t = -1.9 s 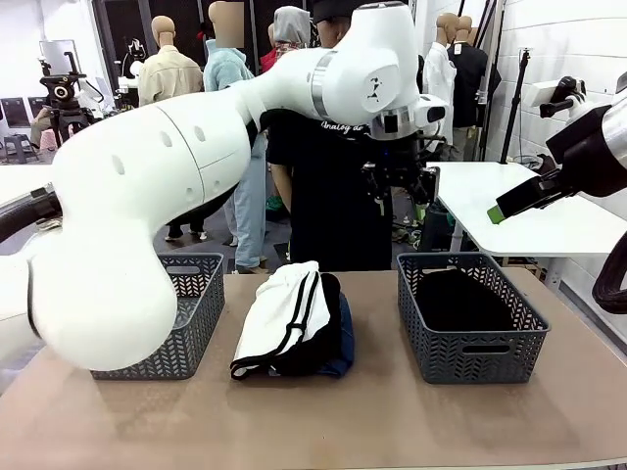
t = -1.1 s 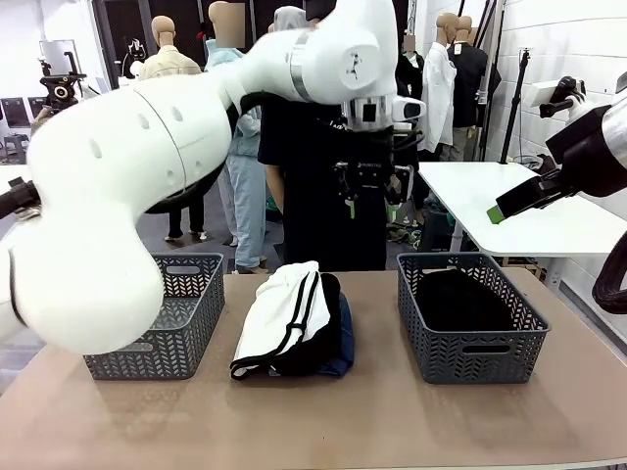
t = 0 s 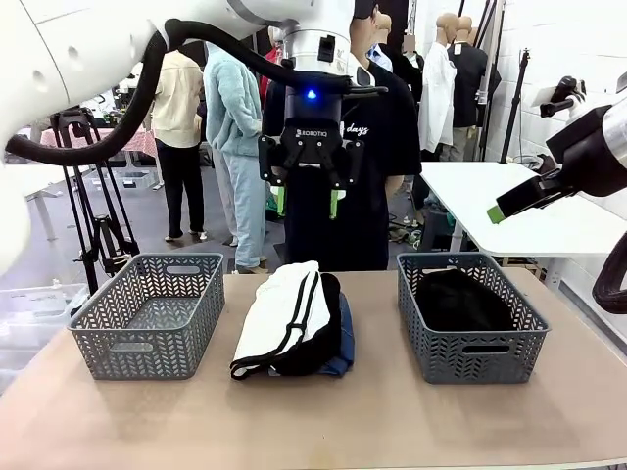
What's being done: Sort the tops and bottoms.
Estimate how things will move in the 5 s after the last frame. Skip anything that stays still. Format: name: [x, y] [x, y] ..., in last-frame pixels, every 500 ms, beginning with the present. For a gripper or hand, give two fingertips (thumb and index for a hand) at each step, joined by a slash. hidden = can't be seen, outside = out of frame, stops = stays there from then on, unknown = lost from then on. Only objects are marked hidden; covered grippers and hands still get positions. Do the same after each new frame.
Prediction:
robot's left gripper: [332, 216]/[285, 214] [314, 220]/[268, 217] [221, 260]/[178, 258] [208, 250]/[165, 251] [199, 267]/[156, 267] [201, 266]/[159, 267] [180, 264]/[146, 259] [142, 273]/[112, 270] [148, 279]/[119, 276] stops
robot's right gripper: [537, 203]/[494, 216] [537, 203]/[494, 216] [537, 203]/[494, 216] [537, 203]/[494, 216] [537, 203]/[494, 216] [537, 203]/[494, 216] [537, 203]/[494, 216] [537, 203]/[494, 216] [425, 185]/[388, 202] [351, 213]/[320, 229] [323, 268]/[296, 287]

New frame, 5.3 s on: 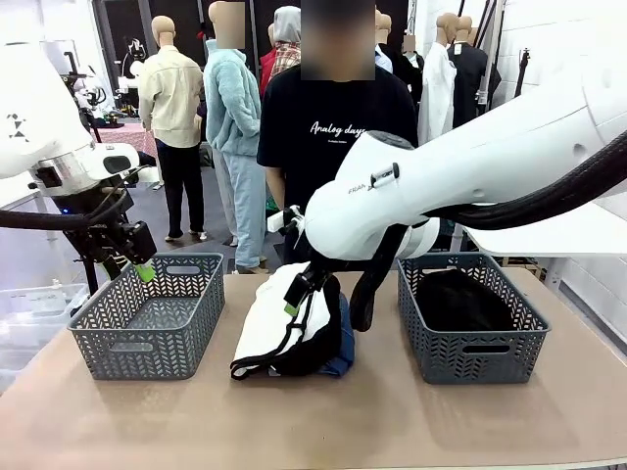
white top with black trim: [283, 319] [283, 319] [283, 319] [283, 319] [283, 319] [281, 318] [280, 314] [289, 236] [312, 186] [306, 190] [305, 191]
robot's right gripper: [315, 288]/[290, 309] [309, 299]/[286, 320] [301, 274]/[280, 298] [310, 272]/[289, 296] [312, 278]/[291, 302] [307, 283]/[297, 297] [300, 283]/[299, 284] [302, 188]/[301, 189] [326, 125]/[324, 126] [318, 132]/[316, 133] [319, 131]/[317, 132]

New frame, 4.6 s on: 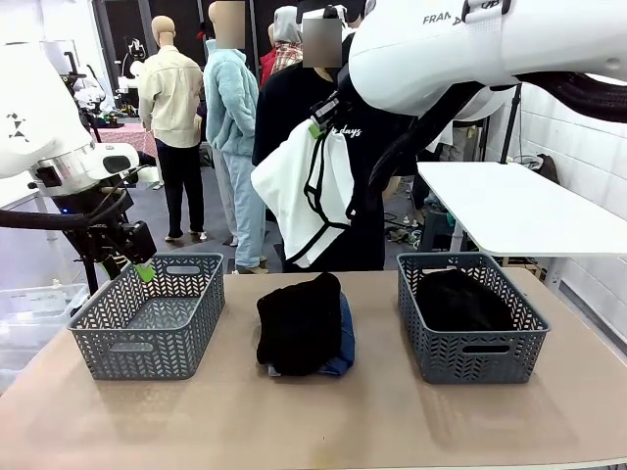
white top with black trim: [305, 191] [305, 191] [305, 191] [305, 191] [305, 191] [305, 191] [305, 191] [391, 178] [418, 192] [434, 218] [442, 253]
hand on the left: outside outside outside outside outside [268, 273]/[264, 282] [282, 274]/[278, 284] [289, 274]/[285, 284] [289, 273]/[285, 283] [287, 272]/[284, 281] [284, 269]/[281, 279]
hand on the right: outside outside [417, 249]/[427, 258] [423, 240]/[434, 253] [432, 226]/[445, 244] [441, 212]/[456, 236] [445, 209]/[458, 233] [441, 209]/[453, 234] outside outside outside
robot's right gripper: [318, 132]/[316, 133] [319, 131]/[317, 132] [318, 131]/[317, 132] [319, 131]/[317, 132] [319, 131]/[317, 132] [319, 131]/[317, 132] [319, 131]/[317, 132] [412, 121]/[410, 122] [459, 140]/[457, 140] [469, 144]/[467, 144] [486, 199]/[484, 199]

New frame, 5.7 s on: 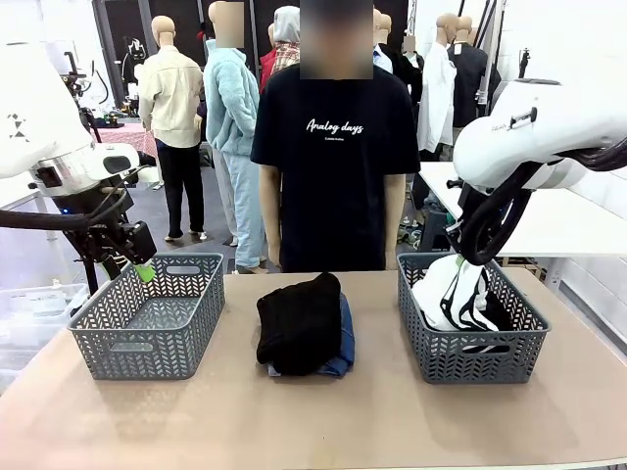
hand on the left: [279, 265]/[277, 275] [273, 263]/[272, 272] [267, 266]/[266, 275] outside outside outside outside outside outside outside outside
hand on the right: [387, 271]/[391, 281] [377, 264]/[377, 275] [372, 266]/[371, 276] outside outside outside outside outside outside outside outside
robot's right gripper: [463, 266]/[462, 266] [464, 275]/[462, 275] [470, 275]/[457, 275] [478, 250]/[445, 252] [480, 243]/[440, 245] [481, 244]/[441, 246] [481, 244]/[441, 246] [482, 211]/[443, 220] [484, 178]/[448, 188] [480, 171]/[446, 182] [480, 170]/[446, 181]

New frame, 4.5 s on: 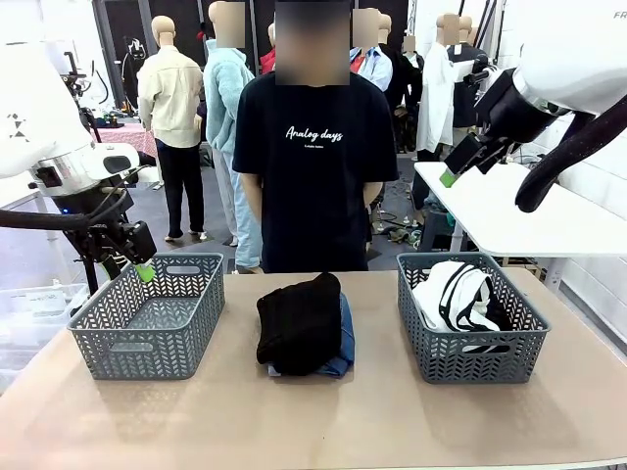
robot's left gripper: [148, 278]/[118, 275] [155, 276]/[125, 272] [251, 251]/[229, 245] [295, 265]/[276, 257] [294, 261]/[273, 254] [300, 277]/[276, 271] [328, 287]/[298, 281] [331, 304]/[301, 299] [340, 296]/[309, 293] [342, 306]/[311, 304] [337, 310]/[314, 308]

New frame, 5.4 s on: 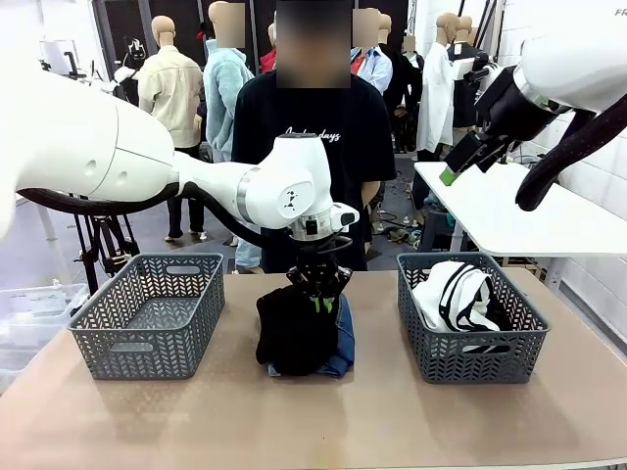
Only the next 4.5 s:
black garment: [297, 328] [298, 326] [303, 302] [307, 277] [306, 272] [305, 267] stops
hand on the right: outside outside outside outside outside outside outside [394, 262]/[398, 272] [407, 235]/[413, 247] [429, 189]/[439, 205]
robot's left gripper: [329, 310]/[321, 309] [327, 307]/[325, 306] [323, 291]/[321, 291] [302, 230]/[299, 230] [300, 222]/[297, 221] stops

